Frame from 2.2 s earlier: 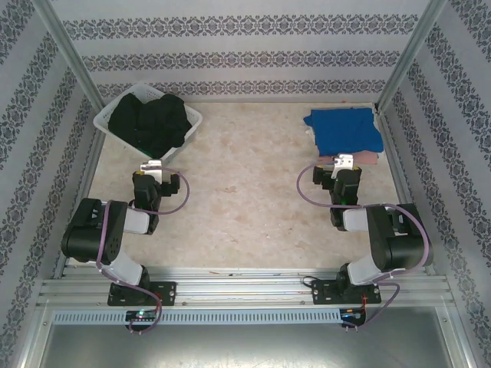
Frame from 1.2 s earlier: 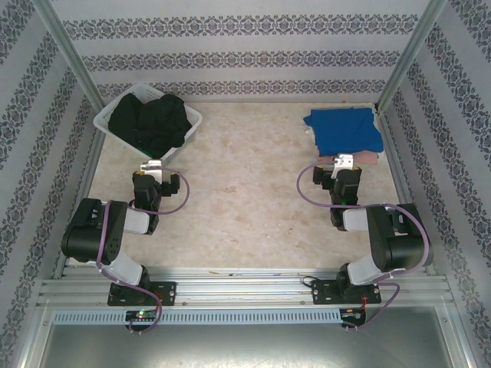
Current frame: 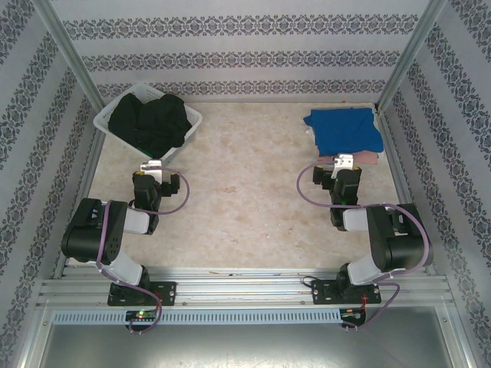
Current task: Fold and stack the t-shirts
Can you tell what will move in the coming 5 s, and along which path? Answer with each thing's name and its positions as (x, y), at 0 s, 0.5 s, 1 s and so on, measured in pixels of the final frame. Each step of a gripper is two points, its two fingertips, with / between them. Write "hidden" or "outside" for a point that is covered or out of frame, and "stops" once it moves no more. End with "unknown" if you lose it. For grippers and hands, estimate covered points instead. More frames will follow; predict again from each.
black t-shirt: (150, 124) (150, 124) (150, 124) (150, 124) (150, 124) (151, 128) (151, 132) (151, 132) (150, 131) (138, 127) (125, 122)
white laundry basket: (147, 124) (147, 124) (147, 124) (147, 124) (147, 124) (149, 127) (151, 130) (151, 129) (150, 129) (139, 125) (127, 121)
robot's left gripper: (145, 171)/(172, 172) (127, 135)/(156, 128) (152, 119)/(173, 112) (151, 133)/(175, 126) (140, 165)/(159, 155) (141, 162)/(145, 159) (112, 156)/(127, 148) (188, 139)/(203, 137) (189, 145)/(197, 145) (166, 155)/(170, 156) (154, 148)/(158, 150)
robot's right gripper: (322, 165)/(348, 167) (324, 139)/(351, 146) (280, 162)/(303, 165) (258, 163)/(280, 162) (253, 166)/(274, 166) (255, 172)/(276, 172) (255, 171)/(277, 171) (277, 165)/(299, 168) (280, 166)/(302, 169) (279, 170)/(301, 173) (280, 170)/(302, 173)

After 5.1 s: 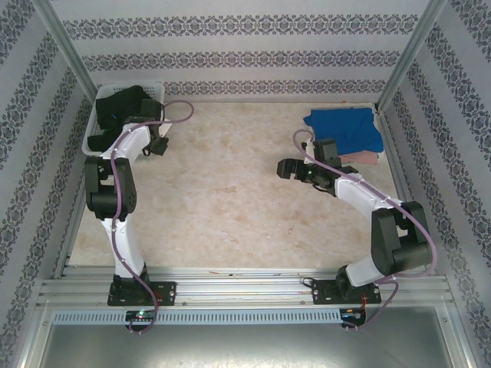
black t-shirt: (123, 121) (120, 120) (117, 123) (118, 123) (119, 123) (146, 109) (185, 99) (240, 190) (242, 207) (240, 201) (237, 196)
robot's left gripper: (152, 147)/(156, 149) (150, 147)/(153, 149) (140, 145)/(150, 150) (122, 120)/(149, 120) (126, 124)/(138, 121) (123, 93)/(123, 93) (163, 27)/(164, 27) (189, 114)/(206, 114) (204, 162)/(222, 167) (235, 195)/(246, 203) (238, 188)/(238, 188)
robot's right gripper: (280, 169)/(302, 172) (281, 168)/(303, 171) (281, 167)/(304, 170) (282, 166)/(304, 169) (283, 169)/(305, 173) (284, 168)/(306, 171) (288, 166)/(310, 169) (287, 173)/(308, 176) (277, 196)/(296, 198) (273, 217)/(289, 219) (282, 202)/(283, 202)

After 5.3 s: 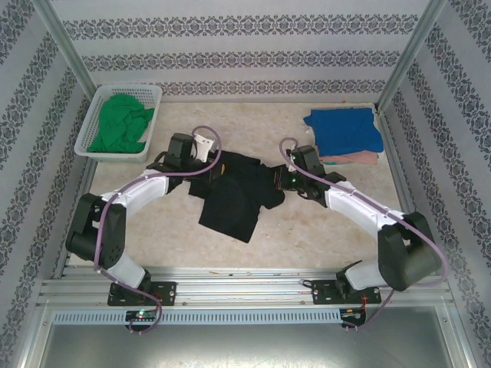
black t-shirt: (236, 192) (224, 191) (213, 190) (215, 190) (225, 184) (249, 165) (245, 178) (243, 178) (239, 178) (231, 177) (222, 176)
robot's left gripper: (221, 167)/(222, 167) (199, 164)/(200, 164) (180, 163)/(198, 165) (221, 161)/(233, 171) (230, 166)/(230, 166) (179, 134)/(179, 134) (158, 172)/(170, 172) (236, 134)/(247, 137) (245, 143)/(245, 143) (178, 146)/(178, 146) (177, 150)/(178, 150)
robot's right gripper: (279, 178)/(279, 178) (292, 165)/(298, 166) (246, 196)/(257, 196) (251, 192)/(252, 192) (275, 173)/(275, 173) (290, 114)/(291, 114) (297, 145)/(302, 145) (300, 188)/(308, 190) (296, 189)/(305, 191) (221, 192)/(233, 188) (218, 202)/(226, 198)

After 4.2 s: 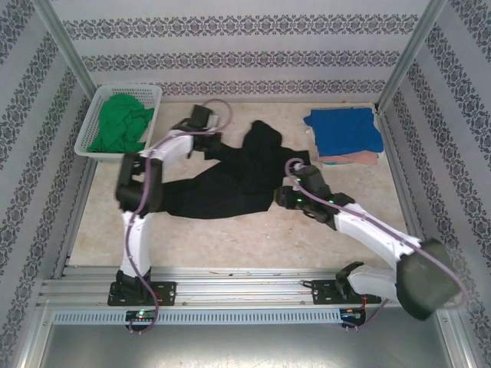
black t-shirt: (236, 178) (228, 176) (219, 175) (216, 180) (218, 185) (244, 184) (249, 184) (247, 183) (246, 181) (244, 178) (243, 177)
robot's left gripper: (216, 145)/(216, 145) (178, 154)/(179, 154) (172, 151)/(172, 151) (183, 182)/(184, 182) (182, 184)/(183, 184) (193, 197)/(206, 196) (174, 195)/(187, 192) (193, 204)/(194, 204) (175, 207)/(193, 203) (187, 165)/(192, 164) (186, 139)/(197, 139)
robot's right gripper: (278, 195)/(287, 195) (204, 197)/(215, 192) (237, 191)/(243, 189) (258, 179)/(272, 176) (256, 207)/(258, 206) (280, 147)/(292, 145) (297, 207)/(315, 208) (304, 205)/(323, 210) (313, 205)/(333, 211) (310, 210)/(328, 216) (309, 210)/(325, 215)

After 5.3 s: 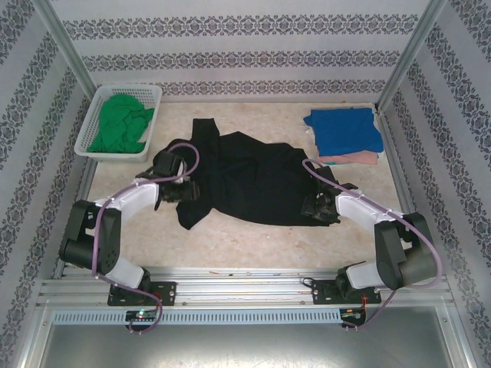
robot's left gripper: (182, 194)/(194, 193) (195, 194)/(196, 194) (182, 201)/(202, 198) (172, 202)/(186, 199) (174, 144)/(178, 143) (169, 189)/(186, 187) (200, 205)/(206, 204) (190, 190)/(194, 189) (201, 226)/(215, 226) (202, 223)/(217, 224) (211, 218)/(211, 218)
robot's right gripper: (307, 211)/(323, 216) (308, 210)/(323, 215) (309, 207)/(325, 212) (311, 206)/(328, 211) (313, 209)/(330, 213) (311, 210)/(327, 214) (309, 212)/(318, 214) (318, 198)/(319, 198) (313, 211)/(326, 215) (309, 225)/(325, 229) (317, 221)/(317, 221)

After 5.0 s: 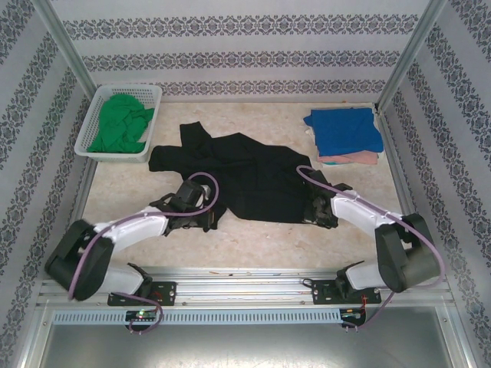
black t-shirt: (239, 177) (234, 166) (249, 154) (236, 140) (238, 164) (242, 192) (240, 190) (240, 190) (241, 188) (240, 184) (239, 182)
robot's left gripper: (210, 217)/(211, 217) (170, 166)/(170, 166) (163, 106)/(163, 106) (120, 99)/(120, 99) (126, 79)/(127, 79) (169, 99)/(186, 100) (173, 128)/(198, 128) (176, 172)/(200, 170) (182, 170)/(205, 168) (181, 156)/(204, 154) (169, 156)/(192, 152)
robot's right gripper: (317, 221)/(317, 221) (337, 166)/(338, 166) (342, 105)/(343, 105) (367, 112)/(368, 112) (366, 106)/(366, 106) (300, 114)/(302, 114) (289, 125)/(302, 126) (306, 137)/(316, 137) (320, 134)/(330, 134) (305, 137)/(318, 136) (284, 191)/(298, 191)

